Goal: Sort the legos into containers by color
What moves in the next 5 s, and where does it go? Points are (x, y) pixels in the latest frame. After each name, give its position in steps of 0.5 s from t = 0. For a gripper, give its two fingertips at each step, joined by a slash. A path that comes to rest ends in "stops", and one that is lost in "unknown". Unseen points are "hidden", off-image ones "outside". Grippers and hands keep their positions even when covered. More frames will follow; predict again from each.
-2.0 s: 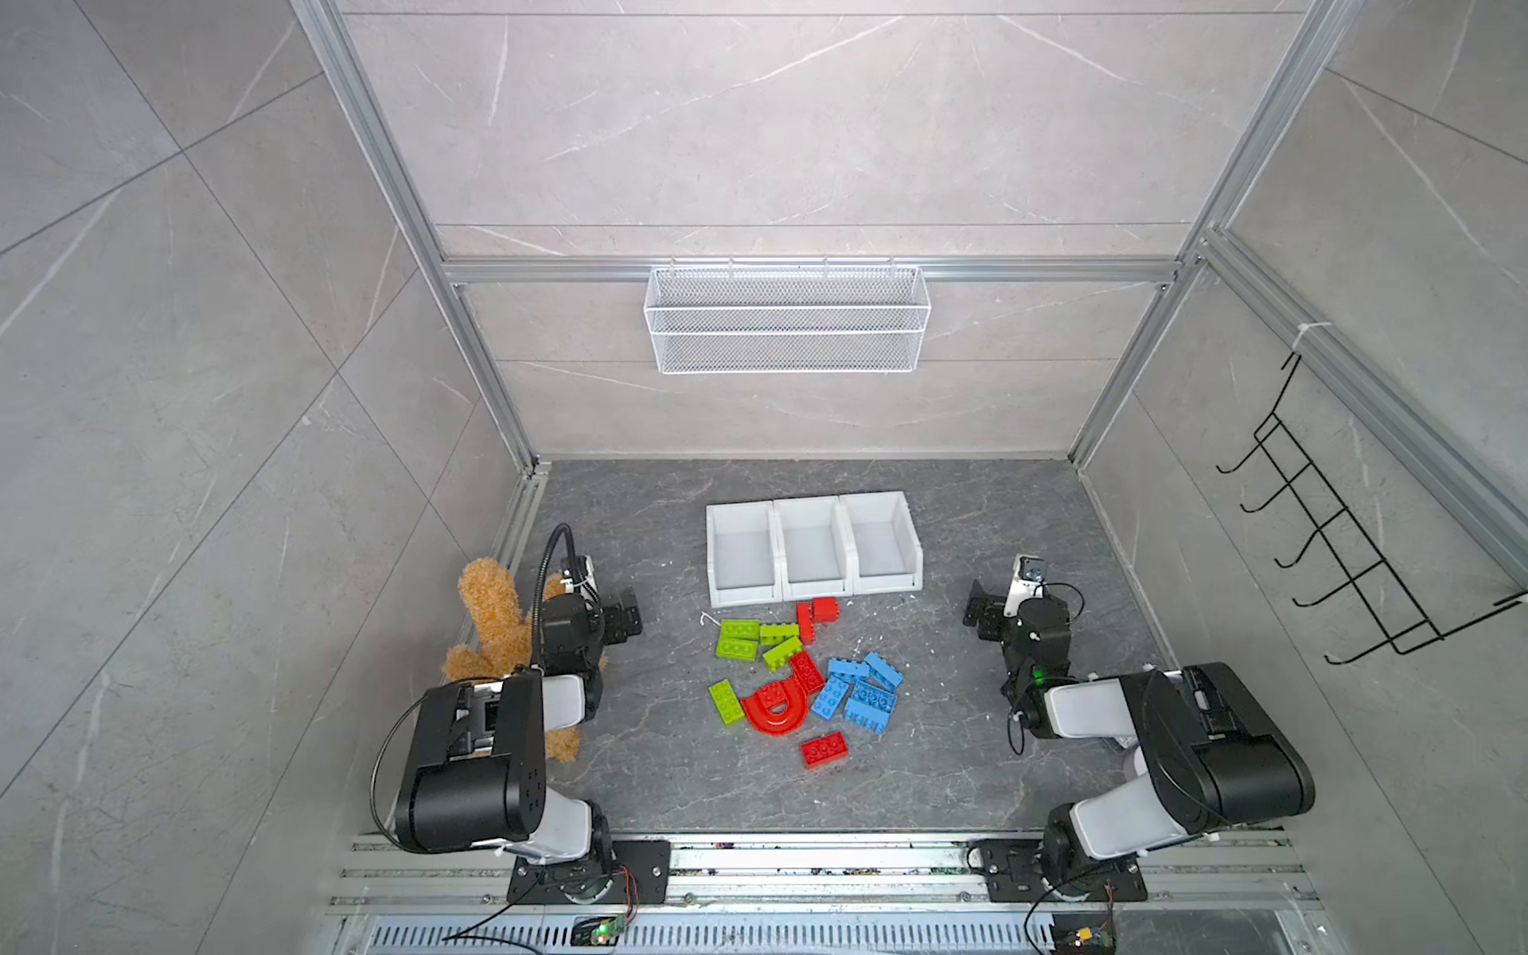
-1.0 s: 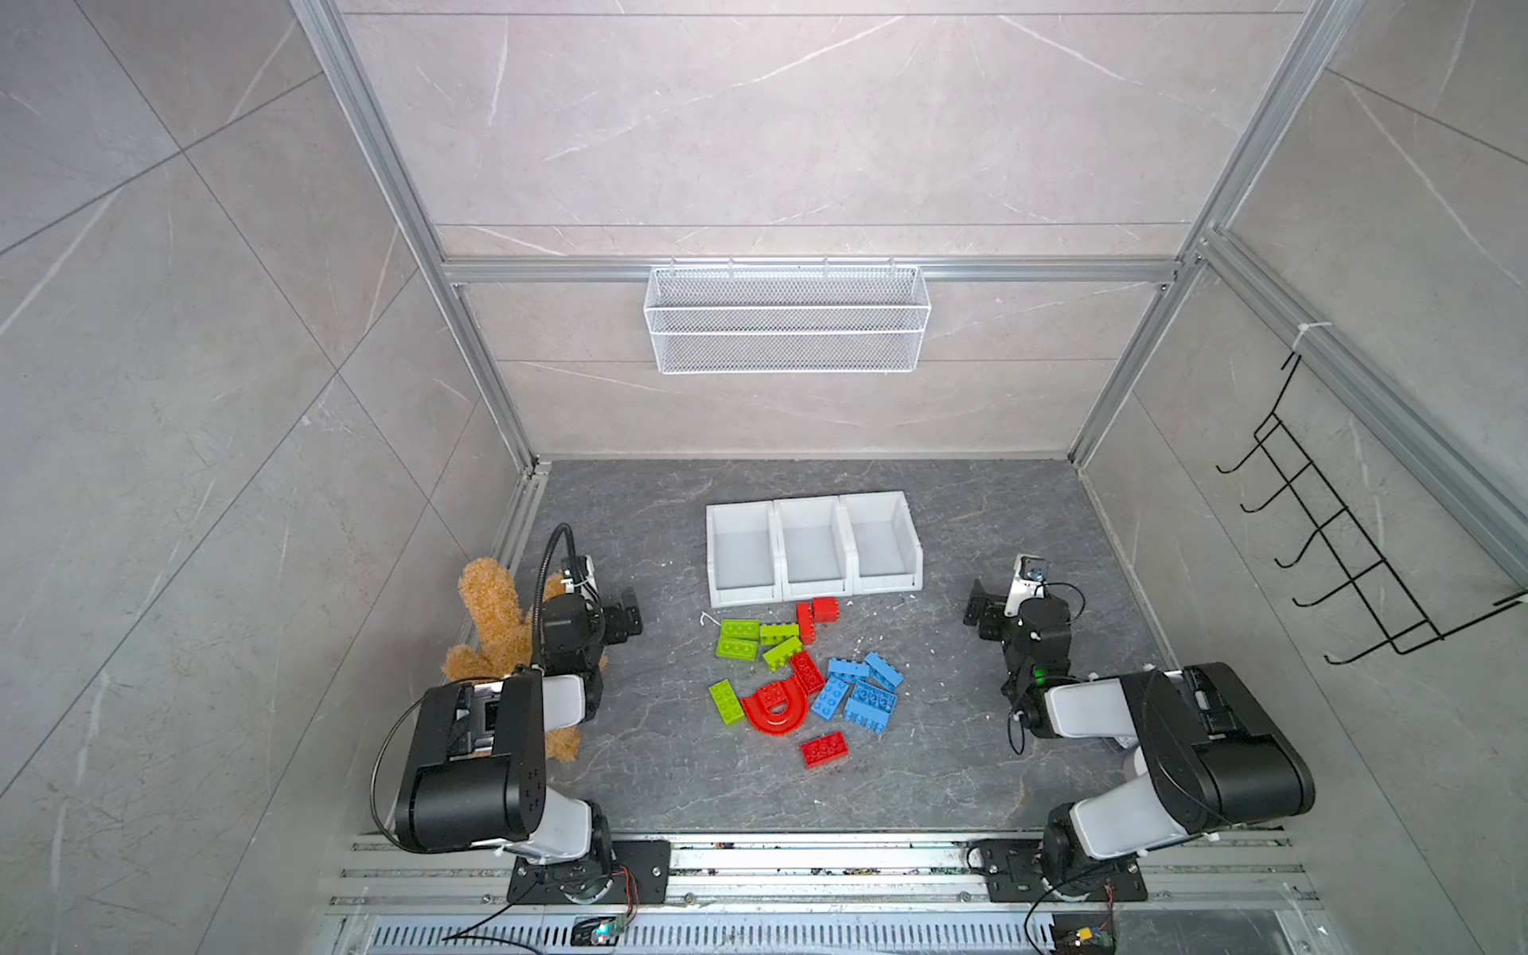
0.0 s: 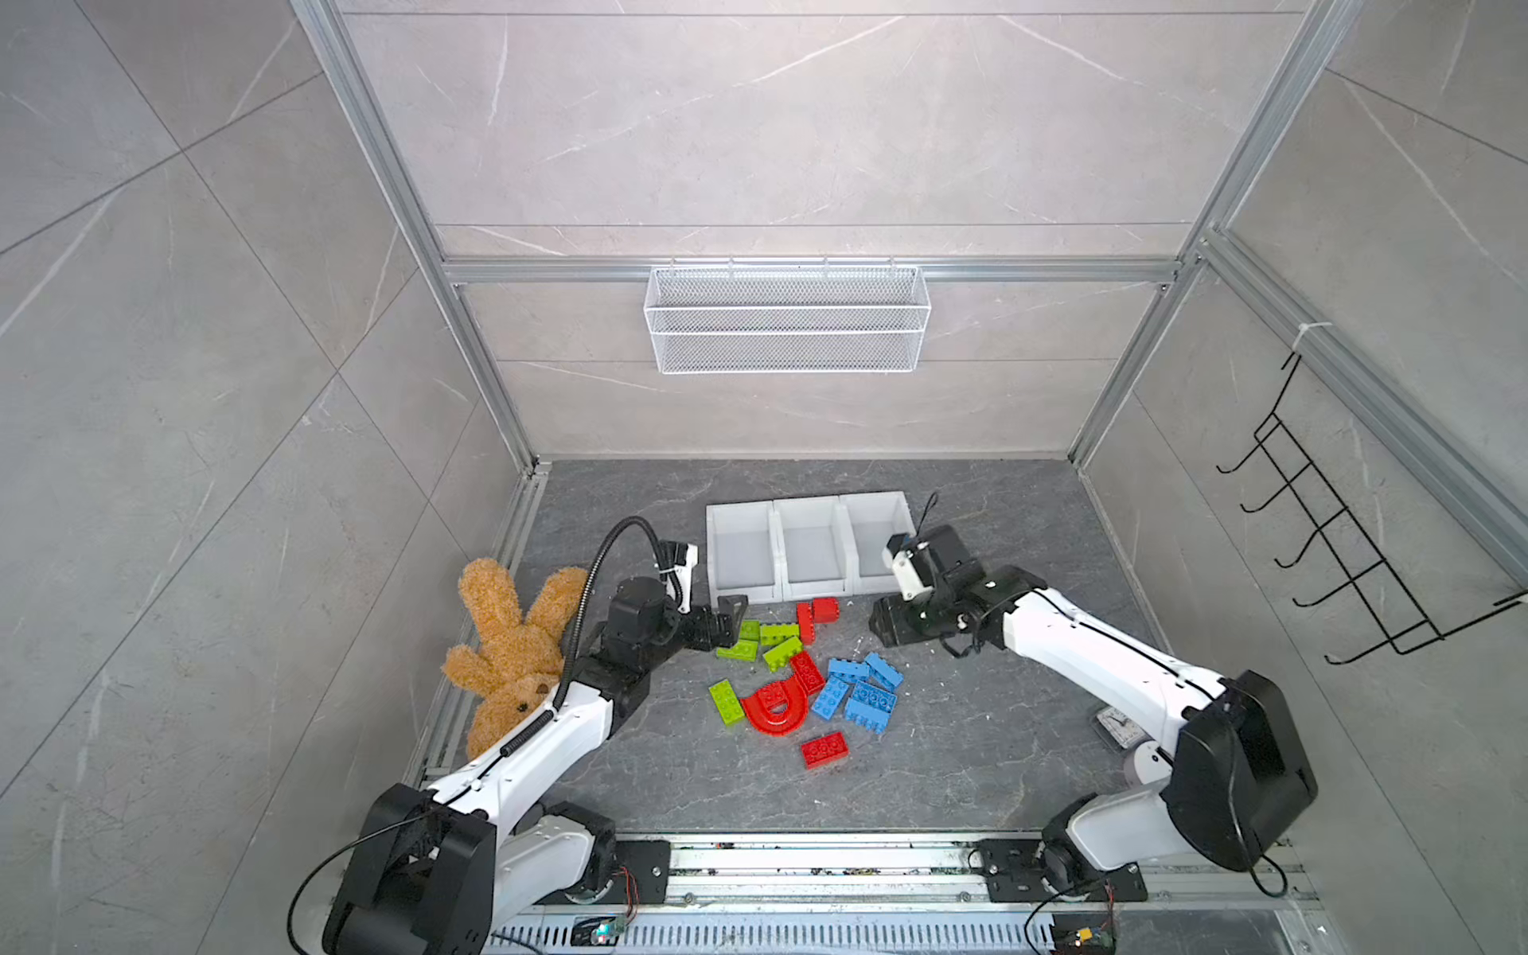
blue lego brick: (883, 668) hidden hidden hidden hidden hidden (900, 571) (887, 554) (881, 553) stops
right gripper: (874, 630)/(876, 604) (879, 683)/(874, 652) (879, 679)/(879, 657) (880, 675)/(882, 655) (883, 672)/(885, 651) (887, 653)/(889, 630) (897, 600)/(898, 576) (887, 566)/(887, 544) (880, 566)/(879, 539) (873, 576)/(875, 545) (853, 649)/(848, 621)

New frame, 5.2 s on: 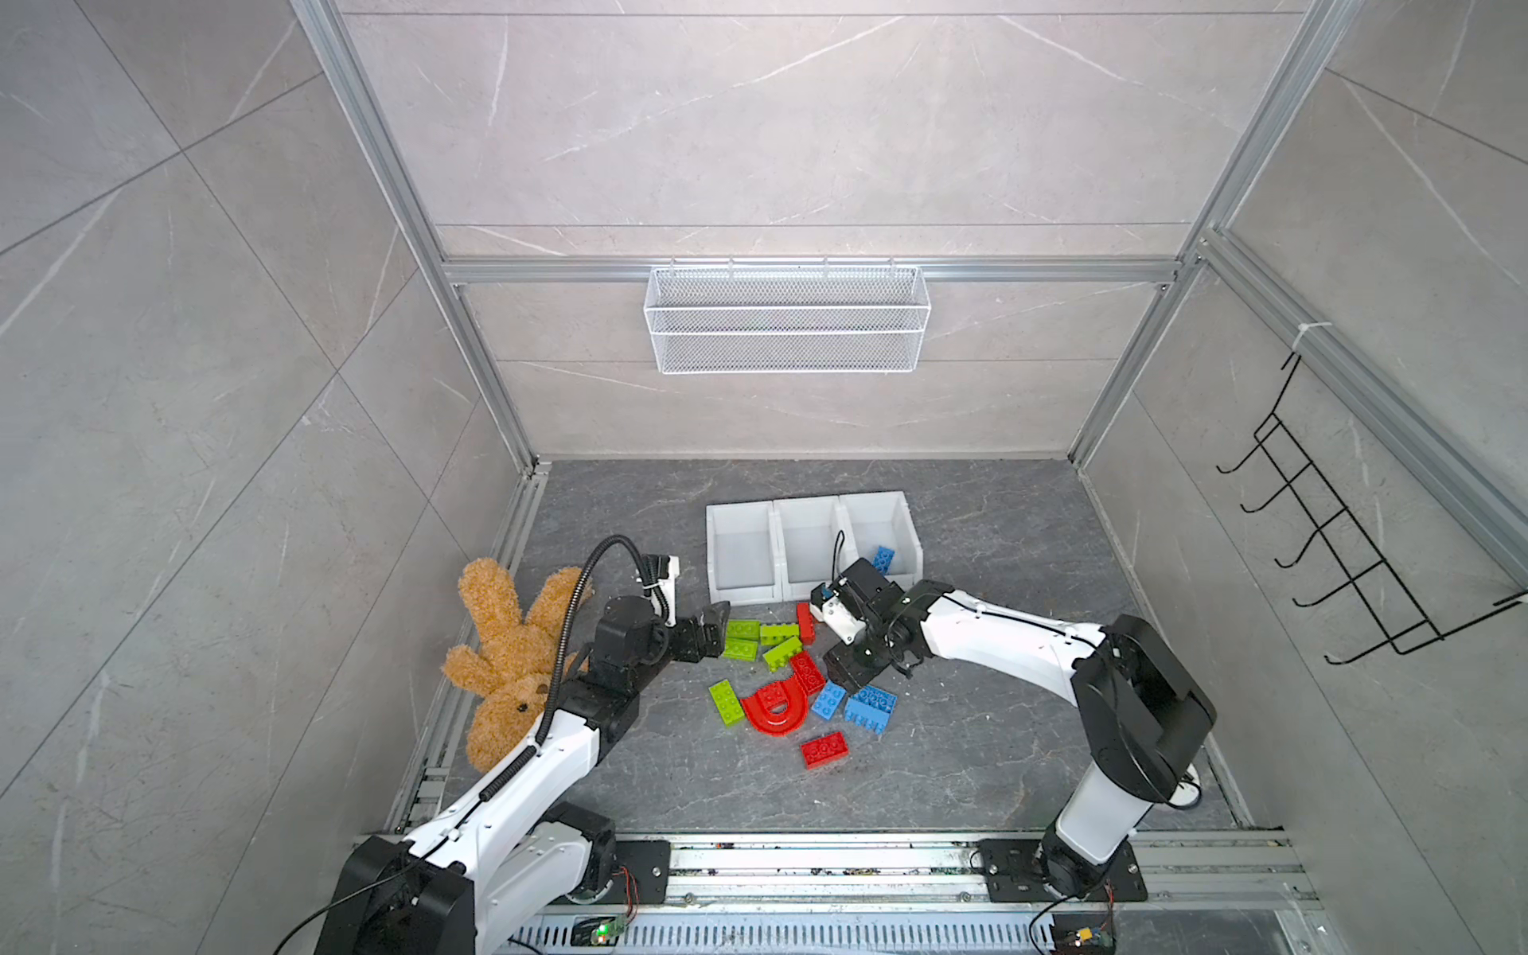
right gripper: (843, 683)/(836, 657) (846, 675)/(838, 651) (849, 670)/(842, 648) (851, 669)/(844, 648) (863, 650)/(856, 628) (876, 614)/(872, 590) (874, 565)/(872, 542) (866, 569)/(865, 540) (864, 604)/(863, 575) (864, 670)/(855, 640) (864, 728)/(847, 698)

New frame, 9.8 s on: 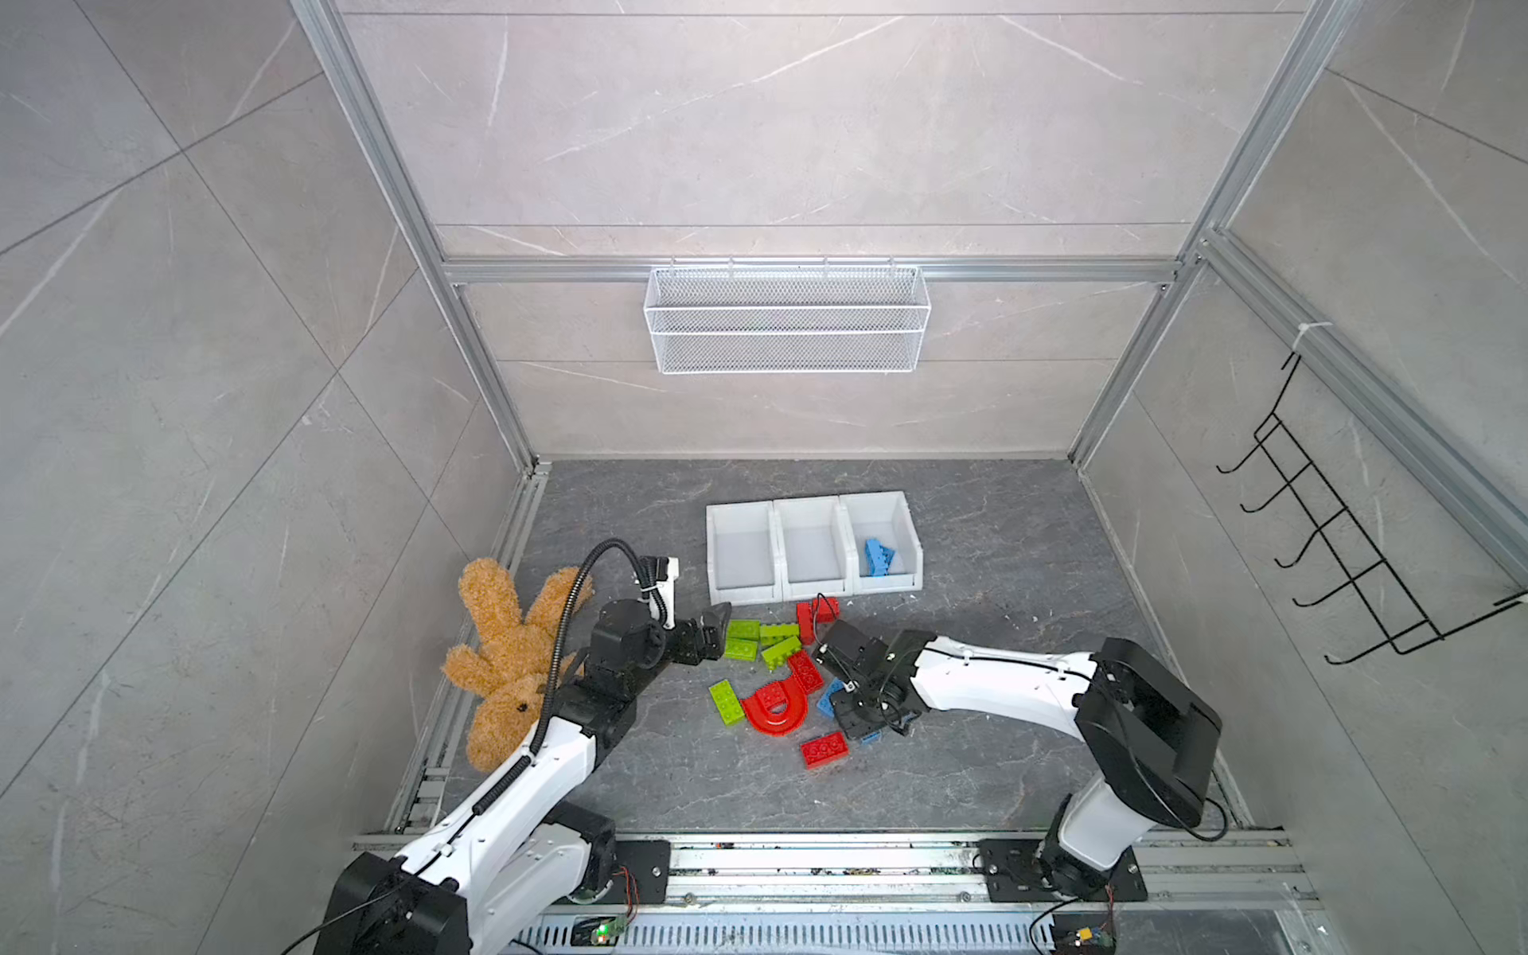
blue lego brick: (857, 719) hidden hidden (874, 540) stops
right gripper: (855, 733)/(843, 709) (871, 657)/(864, 633) (883, 578)/(879, 554) (869, 549)/(867, 525) (862, 547)/(859, 518) (875, 584)/(874, 553) (874, 691)/(866, 659) (885, 709)/(874, 679) (888, 709)/(878, 685) (884, 685)/(877, 661) (886, 606)/(881, 583)

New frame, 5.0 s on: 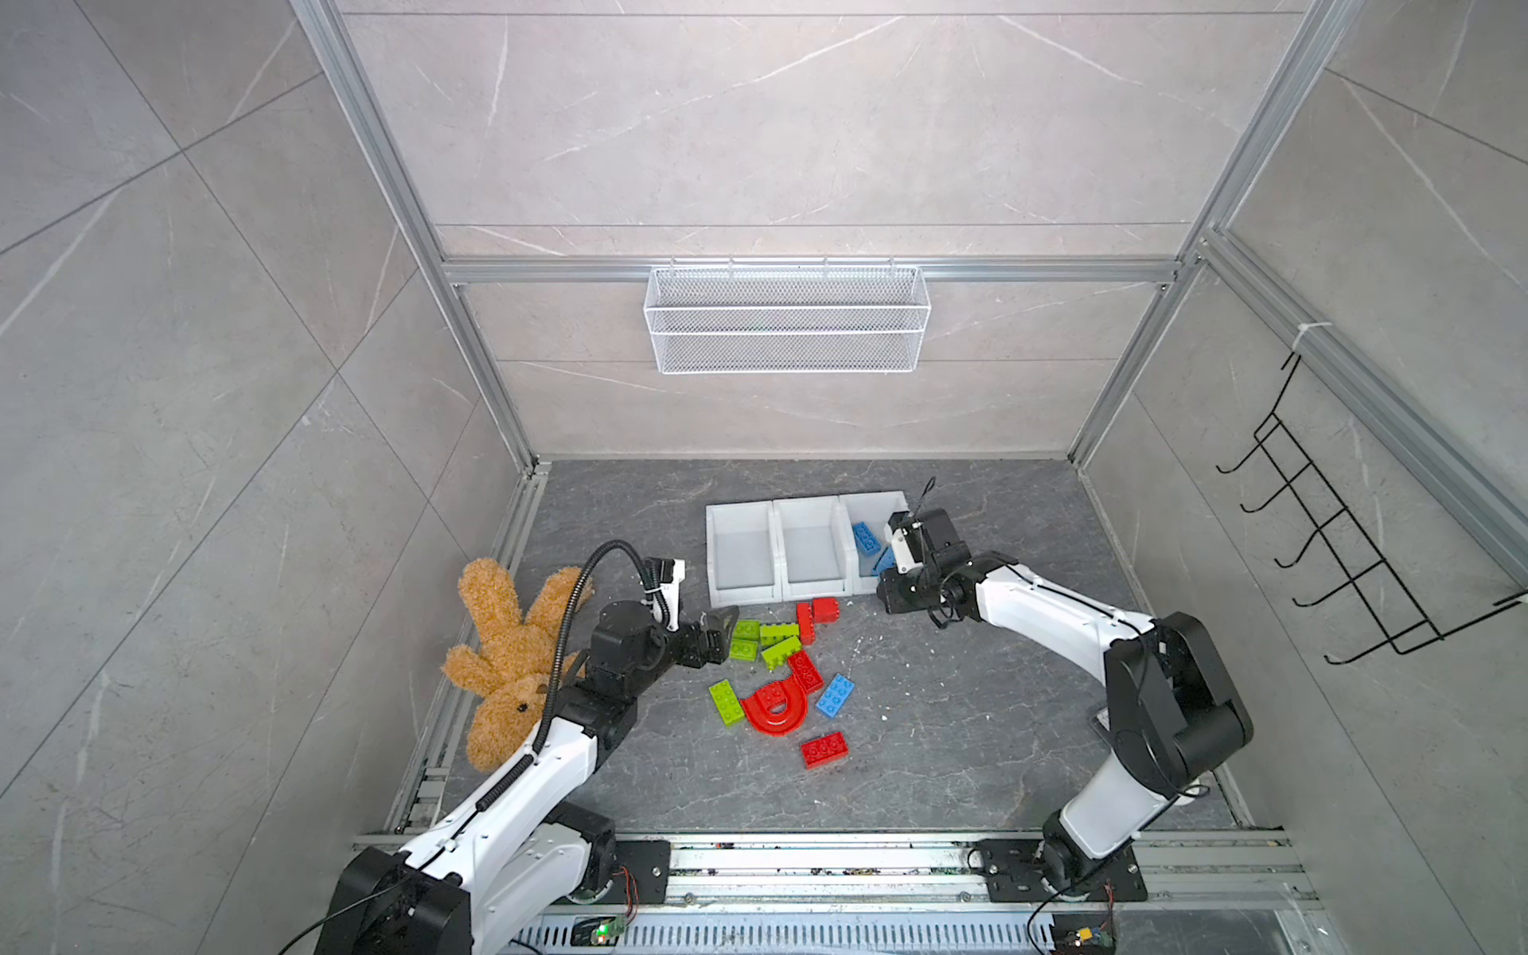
right gripper: (886, 606)/(881, 583) (879, 566)/(875, 541) (868, 569)/(865, 538) (851, 633)/(846, 604) (836, 698)/(827, 668) (831, 713)/(822, 684) (839, 714)/(830, 687) (849, 714)/(839, 689) (858, 691)/(849, 667) (871, 632)/(865, 608) (878, 579)/(873, 555)

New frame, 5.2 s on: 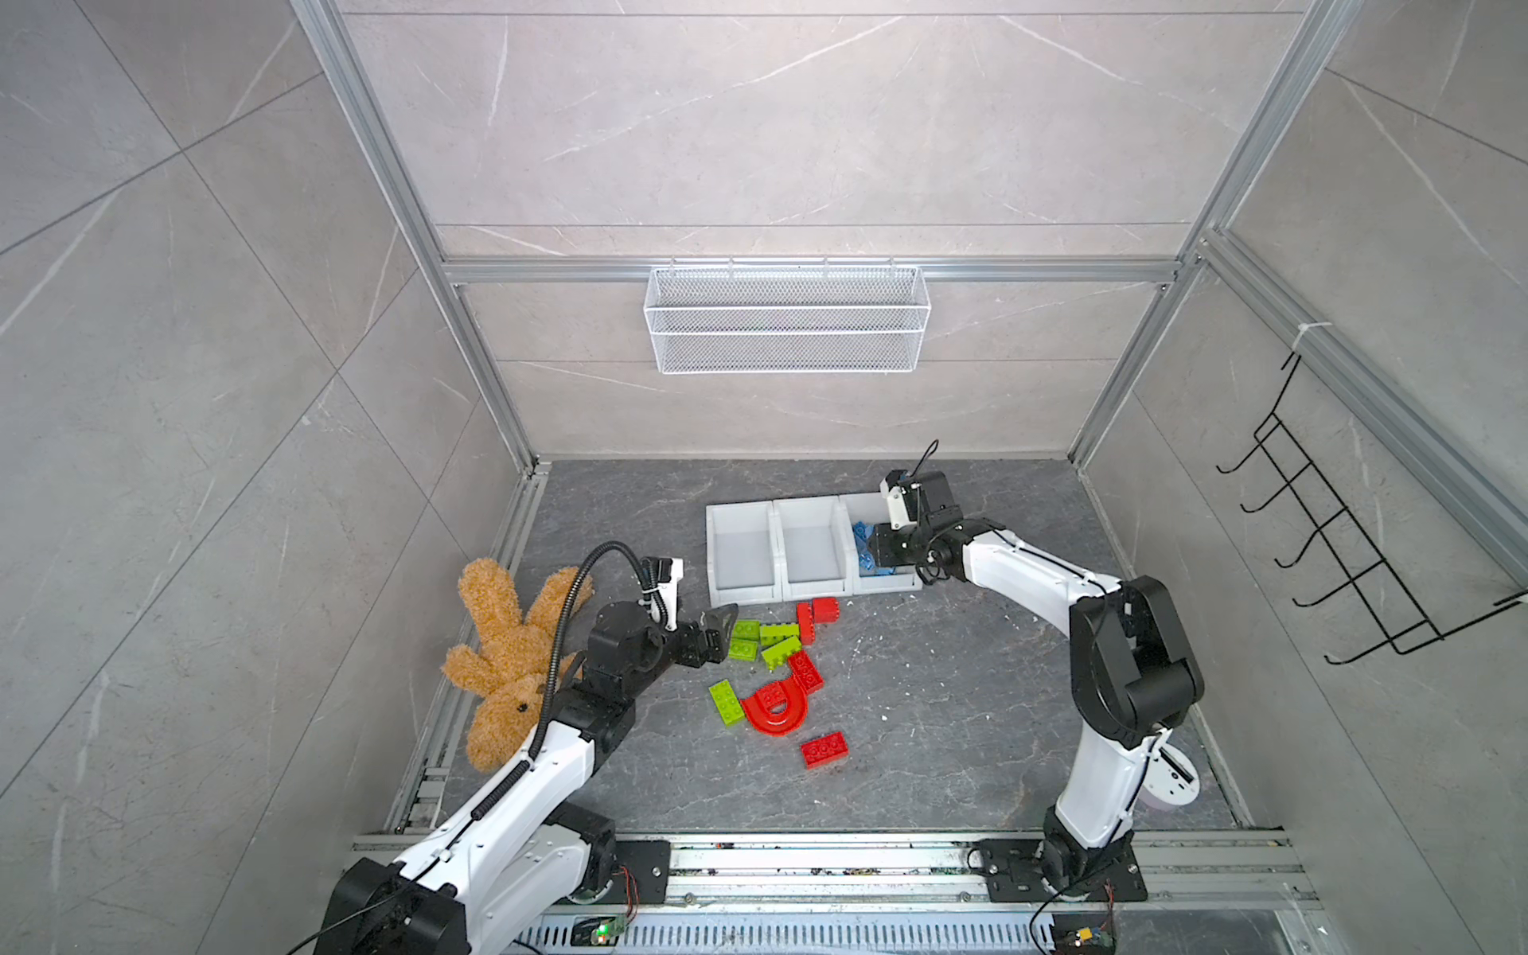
red lego brick: (824, 750) (824, 750) (824, 750) (824, 750) hidden hidden (824, 750) hidden hidden hidden (814, 585)
right gripper: (879, 559)/(874, 535) (872, 550)/(867, 523) (857, 590)/(851, 562) (837, 663)/(828, 636) (821, 740)/(803, 714) (821, 787)/(797, 759) (828, 797)/(803, 771) (826, 789)/(806, 766) (824, 767)/(807, 745) (821, 698)/(808, 676) (819, 605)/(811, 582)

